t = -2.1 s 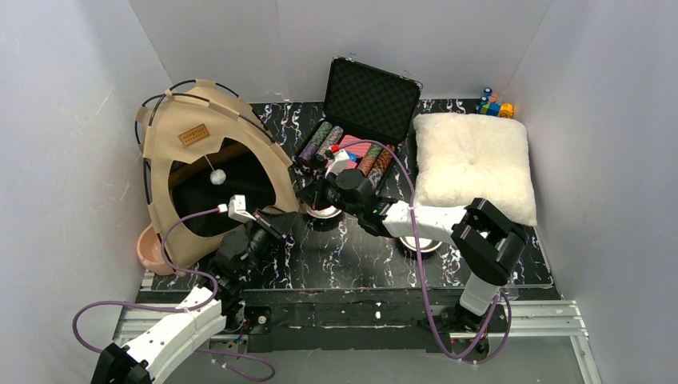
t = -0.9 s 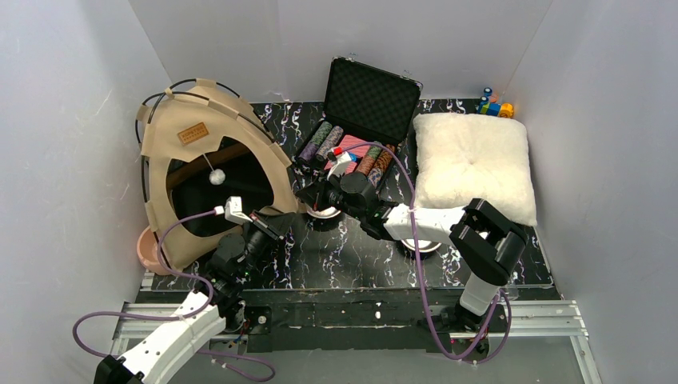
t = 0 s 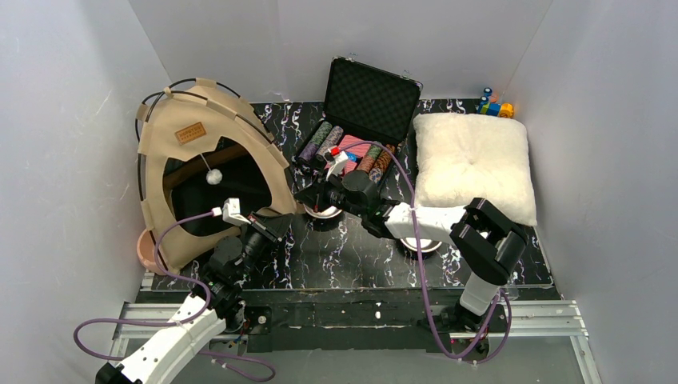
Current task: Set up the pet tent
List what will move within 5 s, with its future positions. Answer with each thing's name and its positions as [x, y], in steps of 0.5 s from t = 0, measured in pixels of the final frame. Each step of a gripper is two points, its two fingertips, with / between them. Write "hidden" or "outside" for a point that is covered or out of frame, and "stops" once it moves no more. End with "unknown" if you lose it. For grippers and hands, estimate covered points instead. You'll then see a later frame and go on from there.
tan fabric pet tent: [212, 171] [212, 171] [212, 171] [212, 170] [213, 167] [216, 168] [221, 175] [224, 181] [228, 187] [231, 184] [235, 178]
robot's left gripper: [294, 216]/[294, 216] [294, 215]/[294, 215] [293, 215]/[293, 215] [293, 213]/[293, 213] [294, 210]/[294, 210] [293, 213]/[296, 210] [276, 230]/[294, 221] [239, 198]/[272, 200] [179, 126]/[223, 126] [160, 141]/[200, 137] [186, 144]/[186, 144]
robot's right gripper: [297, 192]/[297, 192] [296, 194]/[296, 194] [297, 193]/[297, 193] [299, 193]/[299, 193] [302, 191]/[302, 191] [303, 193]/[303, 193] [314, 195]/[328, 190] [335, 204]/[351, 198] [341, 208]/[356, 202] [347, 211]/[361, 204] [348, 214]/[362, 207]

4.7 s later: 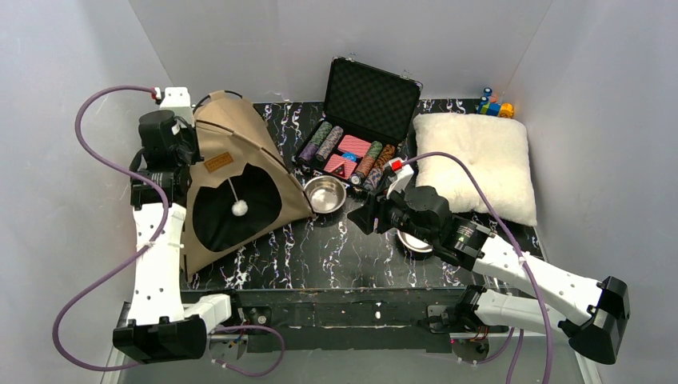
tan fabric pet tent: [232, 182] [236, 175] [239, 175] [244, 176] [246, 161] [243, 144] stops
robot's left gripper: [186, 144]/[186, 144] [197, 122]/[197, 122] [202, 111]/[202, 111] [193, 117]/[193, 117] [193, 100]/[193, 100] [192, 79]/[192, 79] [209, 85]/[209, 85] [193, 81]/[226, 88] [171, 121]/[207, 114] [180, 146]/[214, 138] [180, 145]/[213, 136]
robot's right gripper: [348, 214]/[362, 207] [351, 218]/[365, 213] [354, 226]/[368, 221] [353, 225]/[367, 221] [355, 227]/[369, 223] [356, 227]/[370, 223] [356, 227]/[370, 224] [366, 222]/[389, 219] [417, 186]/[444, 190] [424, 184]/[448, 184] [438, 182]/[438, 182]

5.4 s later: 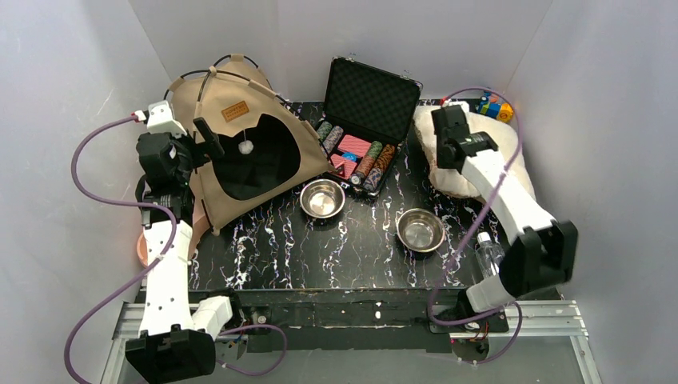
white fluffy cushion: [476, 159] [432, 214] [411, 227] [411, 225] [413, 221] [417, 216] [425, 210] [379, 209] [328, 211] [300, 201] [292, 197]
steel bowl: [421, 231] hidden hidden hidden hidden hidden hidden [406, 234] stops
robot's left gripper: [181, 144]/[214, 135] [219, 134]/[251, 131] [302, 192]/[328, 192] [333, 183]/[360, 184] [351, 187]/[376, 190] [372, 196]/[388, 196] [392, 193]/[392, 193] [336, 197]/[336, 197] [283, 223]/[283, 223] [275, 216]/[275, 216] [286, 213]/[286, 213]
robot's right gripper: [452, 162]/[452, 162] [399, 192]/[399, 192] [358, 217]/[386, 212] [429, 198]/[457, 210] [457, 209]/[481, 230] [451, 218]/[468, 236] [465, 202]/[465, 202] [411, 190]/[411, 190] [334, 192]/[334, 192] [302, 176]/[302, 176] [309, 180]/[309, 180]

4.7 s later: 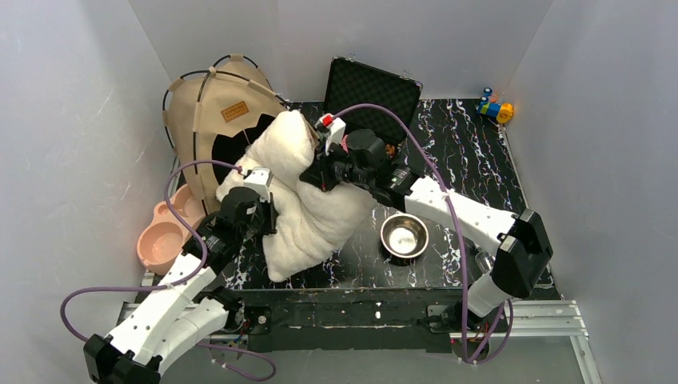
white fluffy cushion: [293, 197] [291, 197] [288, 197] [285, 197] [285, 194] [285, 190] [285, 187] [276, 184] [268, 181] [263, 181] [258, 174]
robot's left gripper: [279, 215]/[279, 215] [282, 208]/[282, 208] [269, 210]/[269, 210] [267, 210]/[267, 210] [266, 205]/[266, 205] [258, 203]/[258, 203] [250, 192]/[250, 192] [237, 176]/[237, 176] [211, 181]/[240, 170] [217, 227]/[244, 209] [241, 223]/[242, 221]
robot's right gripper: [300, 176]/[300, 176] [306, 177]/[306, 177] [278, 176]/[278, 176] [282, 184]/[282, 184] [281, 177]/[286, 174] [293, 178]/[313, 168] [302, 178]/[308, 176] [283, 149]/[283, 149] [281, 157]/[300, 150] [326, 177]/[345, 171] [314, 185]/[325, 182]

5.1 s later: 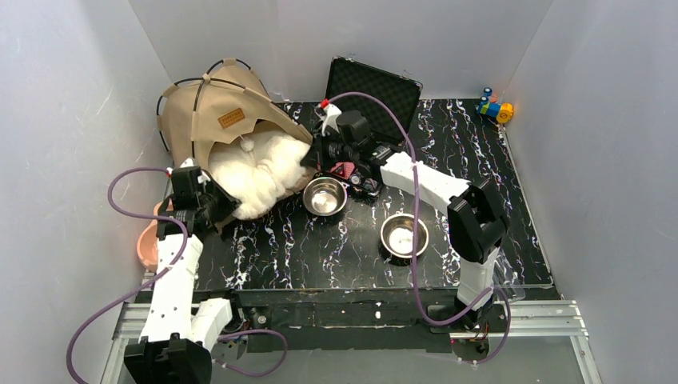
white fluffy cushion: [257, 173] [248, 159] [243, 155] [243, 158] [242, 162] [240, 164] [233, 166] [236, 161] [244, 154] [253, 156] [256, 161]
robot's left gripper: [239, 203]/[239, 203] [227, 170]/[227, 170] [222, 167]/[223, 167] [203, 180]/[231, 164] [191, 211]/[218, 191] [186, 212]/[213, 194] [158, 230]/[178, 202] [164, 223]/[181, 197] [198, 187]/[205, 181] [215, 186]/[224, 177] [195, 210]/[216, 189]
robot's right gripper: [301, 162]/[301, 162] [276, 138]/[276, 138] [272, 146]/[272, 146] [266, 161]/[282, 154] [276, 175]/[290, 167] [289, 212]/[303, 205] [278, 227]/[291, 220] [285, 229]/[298, 223] [292, 226]/[304, 221] [304, 211]/[318, 205] [311, 212]/[329, 204]

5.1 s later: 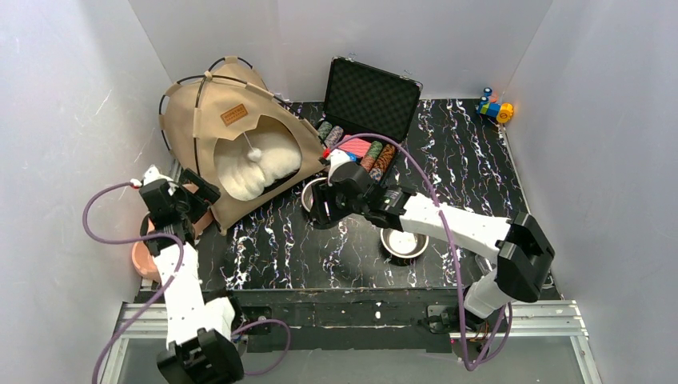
pink double bowl holder: [172, 232] [172, 232] [172, 232] [171, 232] [162, 225] [141, 215] [166, 189] [267, 186] [309, 231] [315, 253] [317, 255]
robot's left gripper: [195, 211]/[216, 189] [152, 240]/[167, 210] [157, 241]/[167, 219] [173, 237]/[179, 228] [159, 230]/[167, 219] [137, 218]/[146, 207] [153, 163]/[167, 155] [277, 179]/[292, 180] [306, 236]/[319, 238] [309, 251]/[322, 252] [302, 245]/[330, 248]
robot's right gripper: [311, 212]/[329, 204] [322, 210]/[341, 202] [321, 208]/[340, 201] [319, 209]/[337, 203] [320, 208]/[338, 202] [327, 203]/[345, 196] [355, 185]/[376, 181] [395, 192]/[417, 196] [415, 232]/[434, 243] [412, 235]/[422, 241] [416, 235]/[417, 235]

